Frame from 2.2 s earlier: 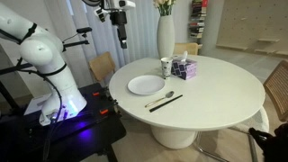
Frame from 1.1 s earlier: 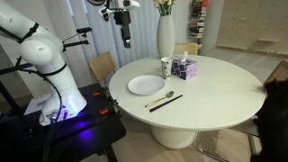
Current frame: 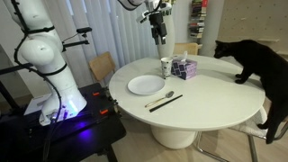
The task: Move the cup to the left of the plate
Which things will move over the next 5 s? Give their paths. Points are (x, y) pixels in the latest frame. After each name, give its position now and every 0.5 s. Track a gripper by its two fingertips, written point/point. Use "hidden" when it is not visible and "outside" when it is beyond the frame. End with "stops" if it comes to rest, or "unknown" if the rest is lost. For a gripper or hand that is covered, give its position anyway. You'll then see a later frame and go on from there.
gripper: (164, 44)/(157, 45) (167, 44)/(160, 45) (163, 41)/(156, 42) (152, 44)/(146, 45) (161, 46)/(155, 47) (167, 49)/(161, 50) (166, 51)/(161, 51) (164, 52)/(160, 51) (165, 55)/(162, 54) (166, 56)/(161, 55) (165, 59)/(161, 57)

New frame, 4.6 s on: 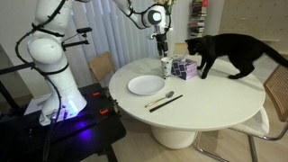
patterned white paper cup: (166, 68) (166, 68) (166, 68) (167, 68) (168, 67) (167, 65) (163, 59) (156, 53) (148, 53) (141, 54) (140, 56)
gripper: (166, 57)/(161, 55) (166, 59)/(161, 57) (169, 62)/(163, 60) (169, 64)/(165, 63) (167, 63)/(167, 62) (166, 60)/(166, 60) (163, 53)/(163, 53) (154, 48)/(154, 48) (147, 48)/(146, 48) (139, 49)/(139, 49) (138, 51)/(138, 51)

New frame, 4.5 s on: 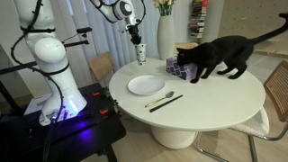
patterned white paper cup: (141, 54) (140, 56) (138, 58) (137, 60) (135, 64) (134, 66) (133, 67) stops
gripper: (139, 49)/(139, 49) (138, 51)/(138, 51) (137, 53)/(136, 53) (136, 55)/(136, 55) (134, 58)/(134, 58) (133, 61)/(133, 61) (132, 62)/(132, 62) (133, 62)/(130, 61) (134, 61)/(129, 60) (135, 58)/(129, 57) (134, 48)/(129, 48)

